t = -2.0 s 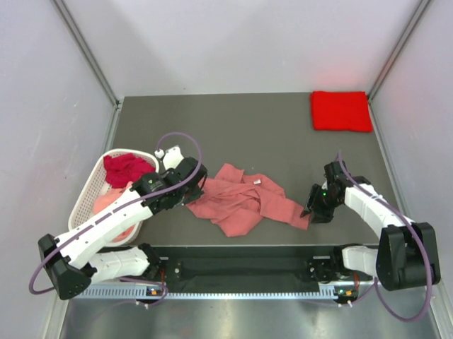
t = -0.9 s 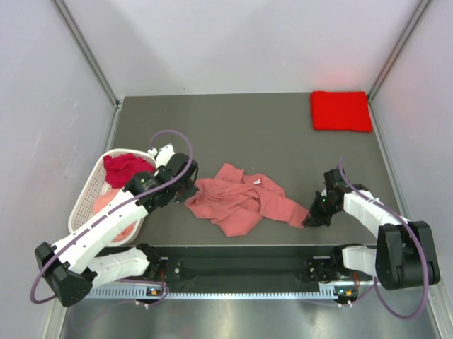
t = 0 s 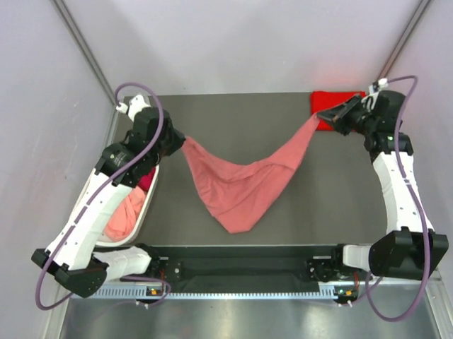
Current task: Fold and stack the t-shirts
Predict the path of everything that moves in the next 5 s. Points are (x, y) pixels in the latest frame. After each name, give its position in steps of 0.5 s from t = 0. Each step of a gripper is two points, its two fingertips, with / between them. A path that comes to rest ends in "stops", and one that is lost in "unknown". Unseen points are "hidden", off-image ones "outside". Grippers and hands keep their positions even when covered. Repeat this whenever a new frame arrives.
salmon-pink t-shirt: (246, 181) (274, 136) (299, 105) (291, 129) (291, 115) (290, 118) (272, 170) (263, 193) (275, 193) stops
robot's left gripper: (182, 135)/(182, 135) (161, 79)/(161, 79) (153, 92)/(153, 92) (141, 67)/(141, 67) (168, 48)/(168, 48) (139, 53)/(139, 53) (71, 83)/(71, 83) (139, 69)/(139, 69) (197, 109)/(197, 109) (201, 116)/(201, 116) (200, 120)/(200, 120)
robot's right gripper: (319, 114)/(319, 114) (410, 24)/(410, 24) (435, 15)/(435, 16) (438, 11)/(438, 11) outside (439, 11)/(439, 11) (424, 71)/(424, 70) (418, 46)/(418, 46) (363, 96)/(363, 96) (348, 102)/(348, 102) (352, 108)/(352, 108)

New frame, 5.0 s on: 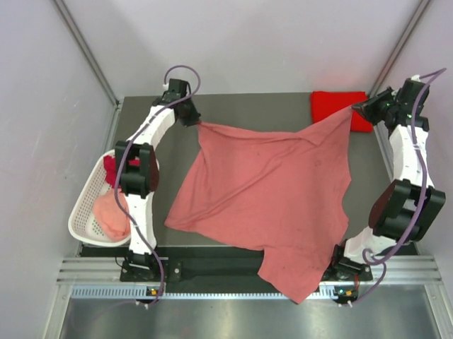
salmon-pink t-shirt: (273, 195) (260, 157) (304, 137) (266, 169) (251, 190) (277, 143) (297, 116) (270, 204) (269, 205) (269, 195) (269, 183)
robot's left gripper: (199, 121)/(199, 121) (166, 79)/(166, 79) (139, 62)/(139, 62) (68, 58)/(68, 58) (176, 74)/(176, 74) (182, 60)/(182, 60) (125, 56)/(125, 56) (85, 67)/(85, 67) (184, 111)/(184, 111) (207, 118)/(207, 118) (203, 107)/(203, 107)
robot's right gripper: (354, 106)/(354, 107) (382, 74)/(382, 74) (448, 77)/(448, 77) outside (402, 99)/(402, 99) (412, 57)/(412, 57) outside outside (378, 111)/(378, 111) (349, 110)/(349, 110) (346, 84)/(346, 84)

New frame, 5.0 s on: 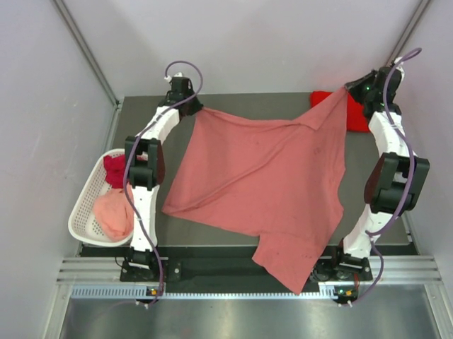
salmon-pink t-shirt: (269, 182) (268, 189) (267, 195) (266, 196) (266, 197) (265, 198) (265, 198) (265, 198) (265, 198) (265, 197) (267, 194)
robot's left gripper: (202, 108)/(202, 108) (198, 121)/(198, 121) (188, 125)/(188, 125) (185, 134)/(185, 134) (185, 139)/(185, 139) (184, 149)/(184, 149) (184, 151)/(184, 151) (181, 153)/(185, 151) (188, 129)/(193, 126) (201, 136)/(201, 136) (203, 137)/(203, 137)
robot's right gripper: (346, 85)/(346, 85) (340, 115)/(340, 115) (338, 149)/(338, 149) (344, 163)/(344, 163) (348, 174)/(348, 174) (345, 201)/(345, 201) (347, 197)/(347, 197) (344, 195)/(354, 202) (338, 157)/(351, 166) (336, 156)/(341, 159) (348, 150)/(348, 150)

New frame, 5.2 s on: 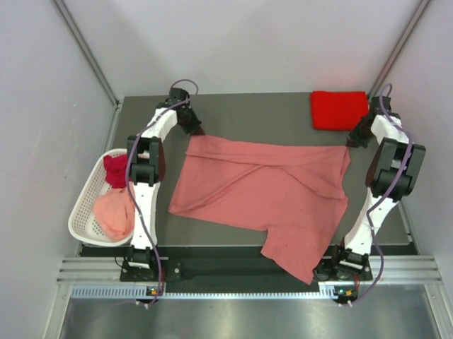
robot's left gripper: (204, 134)/(204, 134) (192, 121)/(197, 118) (183, 155)/(184, 155) (177, 186)/(177, 186) (172, 200)/(176, 199) (171, 209)/(176, 208) (172, 209)/(178, 207) (173, 202)/(180, 201) (176, 209)/(179, 208) (173, 207)/(173, 207) (166, 211)/(166, 211)
robot's right gripper: (348, 146)/(348, 146) (351, 131)/(368, 141) (296, 153)/(314, 155) (277, 189)/(293, 190) (271, 195)/(286, 196) (268, 199)/(283, 200) (269, 201)/(283, 203) (269, 202)/(283, 203) (269, 204)/(283, 205) stops

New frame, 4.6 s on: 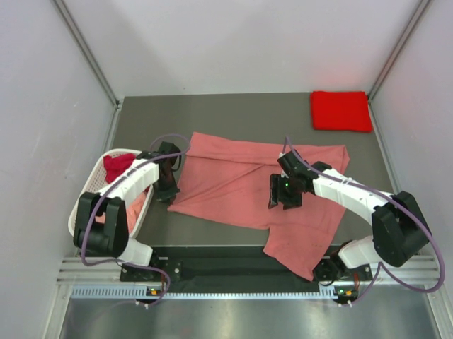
robot's left gripper: (170, 204)/(170, 204) (165, 209)/(165, 209) (165, 208)/(169, 206) (176, 209)/(178, 208) (173, 213)/(176, 211) (199, 161)/(204, 159) (204, 151)/(209, 150) (202, 148)/(206, 145) (199, 136)/(204, 133) (204, 147)/(212, 144) (203, 153)/(210, 152)
robot's right gripper: (270, 207)/(283, 208) (270, 207)/(283, 208) (271, 207)/(285, 208) (280, 212)/(293, 214) (289, 218)/(304, 221) (319, 154)/(334, 164) (327, 157)/(342, 166) (321, 143)/(335, 150) (321, 131)/(339, 140) (322, 149)/(345, 157) (299, 162)/(323, 166)

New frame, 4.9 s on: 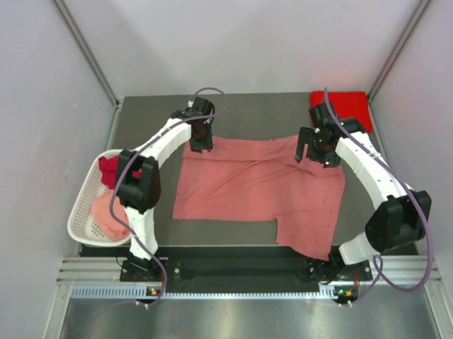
robot's left gripper: (202, 152)/(209, 151) (198, 148)/(204, 146) (187, 136)/(193, 134) (186, 131)/(194, 129) (189, 128)/(196, 126) (184, 130)/(192, 129) (187, 132)/(191, 131) (187, 133)/(190, 132) (189, 132)/(189, 132) (183, 133)/(183, 133) (179, 122)/(181, 121)
robot's right gripper: (300, 161)/(324, 166) (290, 154)/(312, 156) (283, 152)/(306, 153) (311, 138)/(325, 143) (323, 126)/(335, 131) (320, 124)/(331, 129) (321, 125)/(332, 130) (321, 128)/(332, 133) (322, 131)/(330, 135) (327, 134)/(328, 134) (325, 128)/(336, 134)

